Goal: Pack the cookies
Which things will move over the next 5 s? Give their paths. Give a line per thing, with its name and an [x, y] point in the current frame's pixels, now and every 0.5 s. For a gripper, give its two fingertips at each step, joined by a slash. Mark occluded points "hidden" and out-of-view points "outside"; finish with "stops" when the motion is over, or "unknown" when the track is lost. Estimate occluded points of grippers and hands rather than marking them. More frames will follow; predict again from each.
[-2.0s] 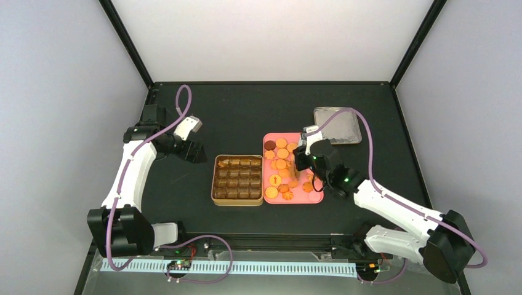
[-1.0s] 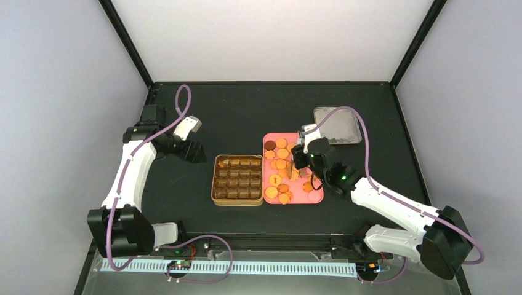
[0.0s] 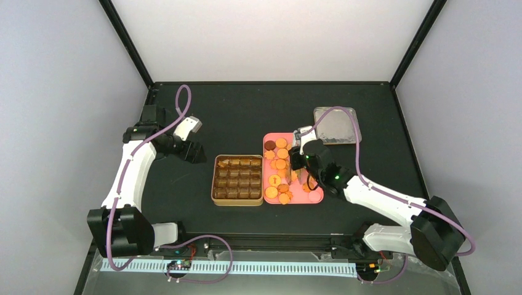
white-handled metal tongs: [295, 158] [296, 156] [273, 143] [241, 139] [230, 139] [230, 139] [249, 144] [276, 160] [282, 171] [282, 176] [282, 177]
orange flower-shaped cookie: [294, 176] [293, 173] [273, 161] [245, 157] [235, 157] [233, 162] stops
right gripper: [289, 152]/[299, 155] [290, 149]/[300, 152] [267, 138]/[277, 141] [235, 135]/[244, 136] [224, 135]/[233, 135] [223, 134]/[233, 134] [242, 140]/[253, 142] [270, 156]/[280, 158] [276, 167]/[286, 169] [276, 173]/[286, 174] [275, 174]/[286, 175]

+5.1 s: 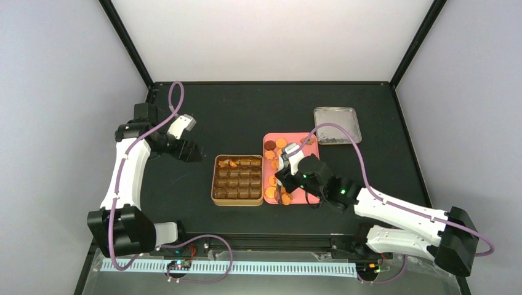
white-handled metal tongs: [282, 178] [274, 166] [267, 154] [253, 146] [238, 141] [241, 140] [249, 142] [277, 160] [279, 165] [284, 167] [292, 169]
orange flower-shaped cookie: [287, 196] [278, 184] [270, 173] [256, 165] [242, 160] stops
right gripper: [275, 174]/[285, 175] [267, 163]/[278, 163] [259, 151]/[270, 152] [245, 142]/[256, 143] [231, 137]/[241, 137] [235, 136]/[245, 136] [243, 138]/[253, 139] [273, 156]/[283, 158] [275, 160]/[285, 162] [278, 162]/[288, 164] [287, 165]/[296, 168]

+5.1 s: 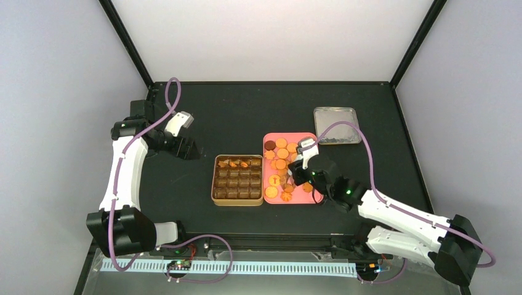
white-handled metal tongs: [294, 170] [287, 161] [273, 143] [274, 147] [286, 164] [289, 170] [290, 173] [291, 172] [293, 169] [295, 171] [297, 173]
right gripper: [289, 165]/[298, 169] [282, 157]/[291, 160] [269, 139]/[277, 141] [269, 144]/[278, 146] [282, 160]/[291, 163] [285, 166]/[294, 170] [285, 170]/[294, 173] [286, 168]/[296, 170] [289, 166]/[298, 167] [290, 169]/[300, 170] [291, 172]/[301, 173]

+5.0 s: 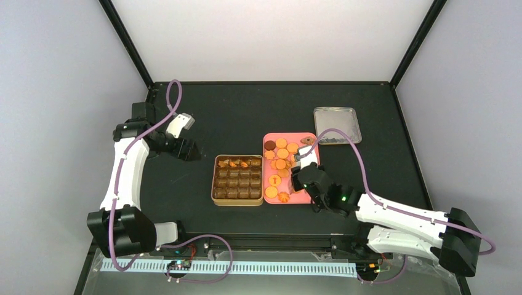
white-handled metal tongs: [297, 174] [296, 174] [297, 168] [272, 147] [253, 147] [255, 153] [291, 201] [308, 204] [308, 206] [308, 206] [302, 201]
round orange cookie: [297, 188] [296, 190] hidden hidden [255, 164] stops
left gripper: [201, 155]/[199, 160] [201, 156]/[199, 161] [201, 156]/[199, 161] [201, 156]/[199, 161] [201, 156]/[199, 161] [202, 156]/[199, 161] [204, 157]/[201, 161] [226, 173]/[222, 177] [235, 180]/[231, 184] stops
right gripper: [291, 172]/[301, 173] [290, 171]/[300, 173] [290, 166]/[301, 167] [265, 145]/[275, 146] [246, 146]/[256, 145] [244, 146]/[255, 144] [264, 151]/[274, 153] [286, 169]/[297, 171] [295, 184]/[309, 186] [298, 197]/[313, 198] [295, 195]/[309, 195]

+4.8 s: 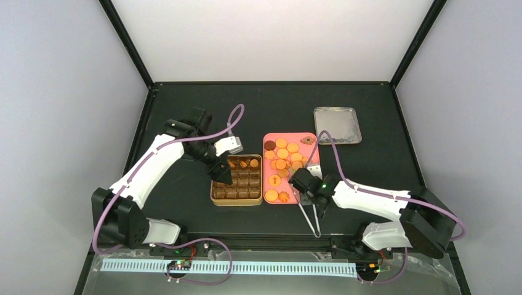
white-handled metal tongs: [307, 206] [293, 192] [272, 183] [263, 183] [261, 177] [260, 158] [266, 121] [270, 116] [267, 115] stops
left gripper: [233, 181]/[229, 185] [237, 180]/[232, 183] [239, 178]/[234, 182] [242, 177]/[237, 181] [243, 178]/[238, 183] [247, 165]/[242, 170] [248, 135]/[246, 140] [250, 131]/[248, 137] [249, 133]/[247, 138] [248, 134]/[246, 139] [247, 138]/[246, 143]
right gripper: [297, 197]/[312, 199] [291, 190]/[303, 188] [271, 184]/[280, 179] [260, 182]/[269, 177] [256, 178]/[264, 172] [266, 146]/[282, 158] [271, 145]/[289, 162] [261, 136]/[280, 154] [259, 123]/[278, 141] [258, 115]/[277, 132] [254, 117]/[266, 125]

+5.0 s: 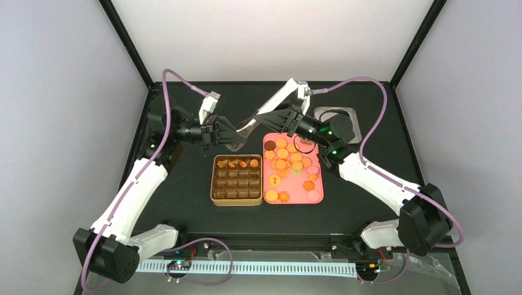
white-handled metal tongs: [263, 113] [262, 114] [263, 115] [264, 116] [268, 122] [274, 136] [282, 161] [281, 167] [280, 172] [280, 175] [284, 176]
left gripper: [247, 139]/[245, 143] [247, 141]/[245, 146] [246, 144]/[245, 148] [246, 145]/[245, 150] [246, 144]/[244, 152] [239, 136]/[239, 151] [221, 146]/[217, 150] [214, 152]/[210, 156] [206, 157]/[203, 162] stops
right gripper: [254, 117]/[265, 125] [252, 122]/[260, 126] [254, 122]/[260, 127] [254, 123]/[261, 128] [257, 128]/[263, 132] [265, 140]/[271, 144] [275, 162]/[282, 165] [274, 168]/[283, 170] [274, 173]/[284, 175] [274, 176]/[284, 178] [278, 177]/[288, 179]

